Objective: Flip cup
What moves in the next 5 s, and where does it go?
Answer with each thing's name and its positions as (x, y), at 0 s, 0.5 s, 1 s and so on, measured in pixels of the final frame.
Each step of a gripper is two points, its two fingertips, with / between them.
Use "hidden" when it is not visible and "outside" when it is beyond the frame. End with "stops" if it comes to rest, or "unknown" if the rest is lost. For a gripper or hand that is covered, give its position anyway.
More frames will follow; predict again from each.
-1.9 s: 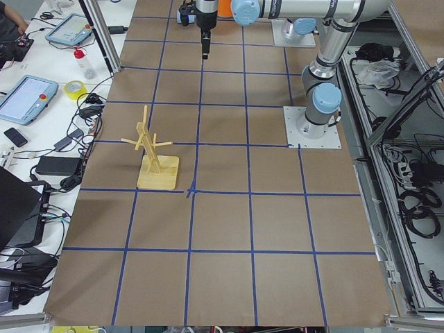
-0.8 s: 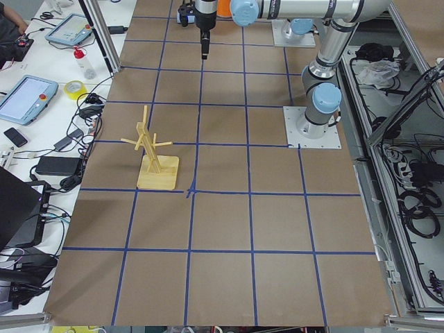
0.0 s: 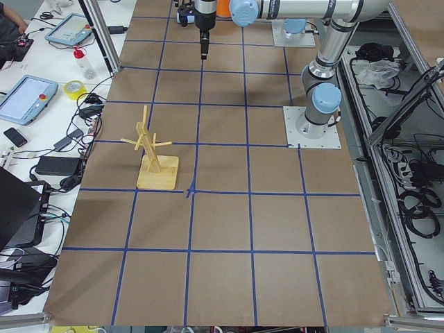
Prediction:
light blue cup: (185, 17) (185, 17) (185, 17) (185, 17) (185, 17) (185, 17) (185, 17) (183, 20) (182, 23) (182, 30) (185, 44)
robot's left gripper: (204, 60)/(203, 46) (204, 60)/(203, 46) (203, 63)/(203, 49) (203, 63)/(203, 49) (199, 62)/(199, 48) (199, 61)/(199, 46) (198, 58)/(197, 44) (197, 57)/(197, 43) (197, 55)/(196, 39) (197, 56)/(196, 40) (203, 59)/(202, 44)
robot's right gripper: (177, 8)/(180, 0) (180, 17)/(182, 10) (181, 21)/(183, 14) (181, 24)/(182, 16) (182, 25)/(182, 17) (183, 25)/(182, 17) (183, 25)/(182, 19) (182, 22)/(181, 20) (178, 22)/(177, 20) (178, 39)/(177, 36) (184, 57)/(182, 54)

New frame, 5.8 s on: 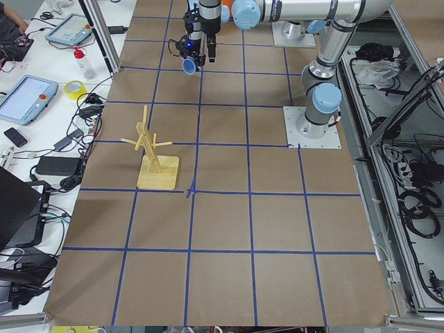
light blue cup: (189, 65) (194, 68) (196, 73) (197, 76) stops
robot's left gripper: (212, 63)/(211, 48) (211, 65)/(210, 50) (211, 66)/(210, 51) (212, 67)/(210, 52) (210, 69)/(209, 54) (206, 71)/(204, 56) (202, 75)/(200, 59) (196, 77)/(195, 61) (193, 79)/(192, 63) stops
robot's right gripper: (194, 72)/(189, 69) (198, 75)/(193, 73) (200, 77)/(195, 76) (204, 77)/(193, 76) (204, 75)/(193, 73) (202, 56)/(191, 54) (200, 23)/(186, 17) outside outside outside outside

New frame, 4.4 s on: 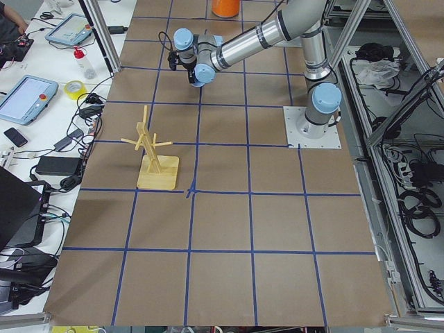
light blue cup: (198, 76) (198, 76) (198, 76) (198, 76) (194, 74) (186, 80) (177, 88) (168, 95) (168, 106) (169, 110) (170, 112)
robot's left gripper: (193, 82)/(192, 67) (195, 81)/(194, 66) (198, 80)/(197, 64) (199, 78)/(198, 66) (195, 73)/(194, 67) (185, 71)/(185, 70) (176, 71)/(176, 70) (169, 85)/(170, 84) (170, 99)/(170, 98) (172, 105)/(173, 104) (173, 105)/(175, 98)

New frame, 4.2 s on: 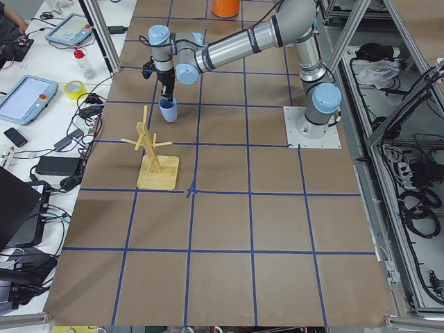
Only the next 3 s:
robot's left gripper: (171, 102)/(171, 101) (173, 105)/(173, 104) (173, 102)/(177, 93) (180, 79)/(183, 67) (199, 66)/(200, 53) (205, 63)/(205, 49) (207, 60)/(207, 45)

